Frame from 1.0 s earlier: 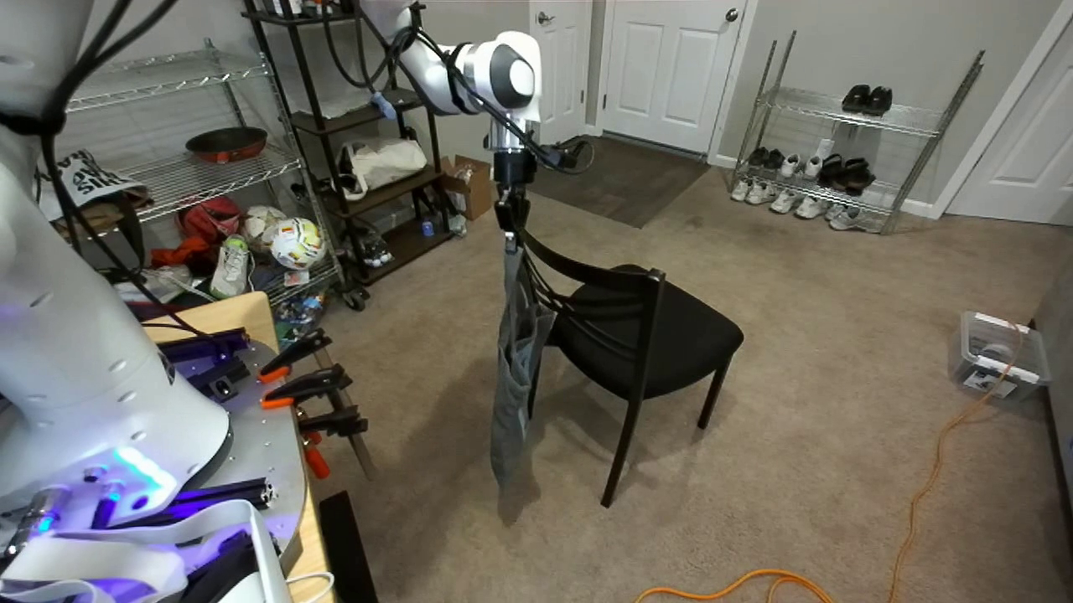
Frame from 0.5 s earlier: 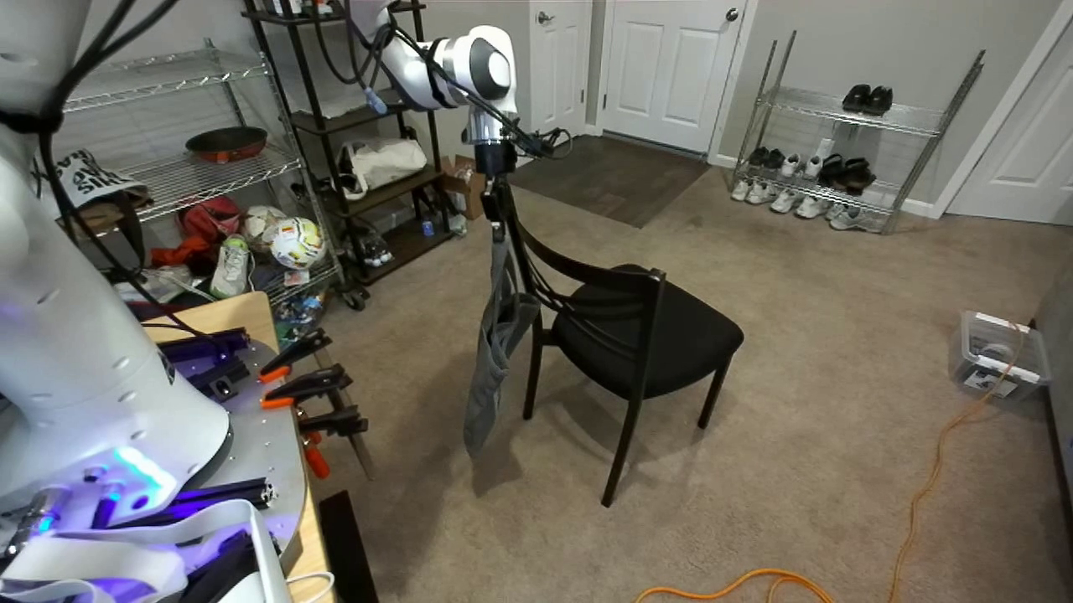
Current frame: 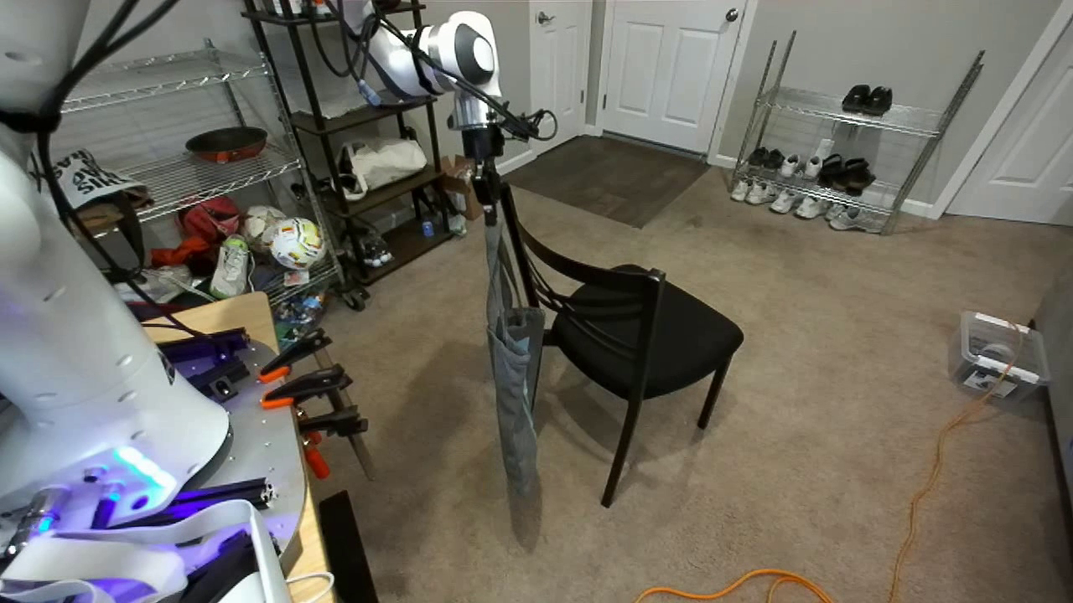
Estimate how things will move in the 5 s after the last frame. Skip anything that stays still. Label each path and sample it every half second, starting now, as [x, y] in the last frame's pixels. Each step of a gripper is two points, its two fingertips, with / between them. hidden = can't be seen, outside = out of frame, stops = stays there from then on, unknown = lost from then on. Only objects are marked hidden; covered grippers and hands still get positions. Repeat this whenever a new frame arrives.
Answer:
gray tote bag: [513, 365] [512, 356] [511, 347] [516, 343] [490, 328] [479, 306] [498, 301] [500, 296] stops
gripper: [493, 224]/[493, 225] [499, 211]/[498, 211] [500, 215]/[500, 215] [500, 215]/[500, 215] [476, 207]/[475, 208] [465, 184]/[464, 184] [490, 178]/[489, 179] [496, 169]/[495, 170] [496, 165]/[495, 166] [507, 157]/[505, 158] [490, 158]/[489, 159]

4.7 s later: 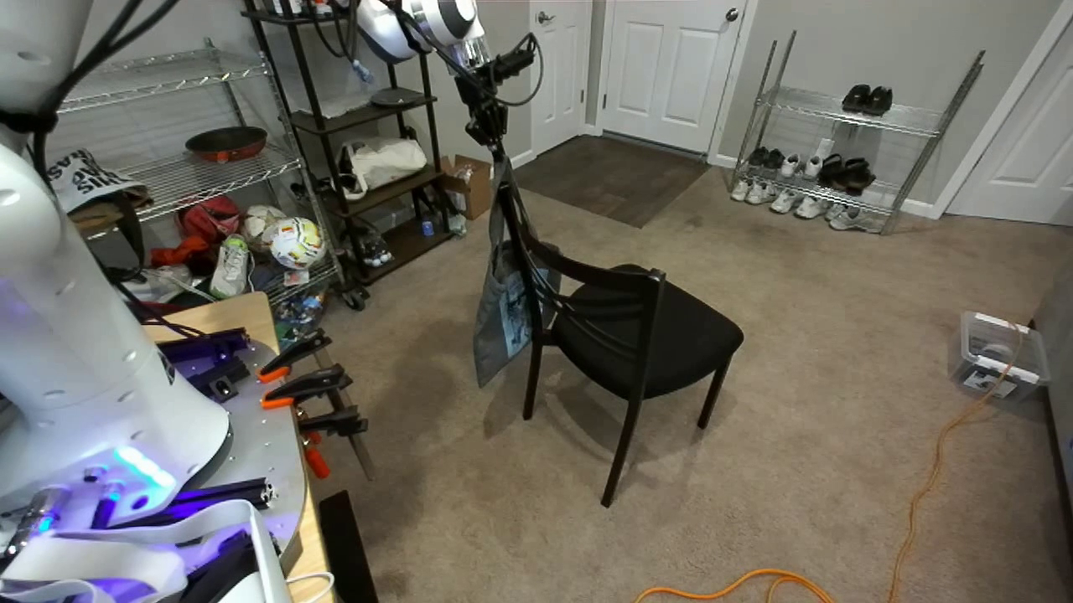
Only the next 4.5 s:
gray tote bag: [508, 295] [489, 287] [499, 286] [510, 285] [507, 286] [512, 286] [509, 292] [505, 295] [519, 313] [517, 318]

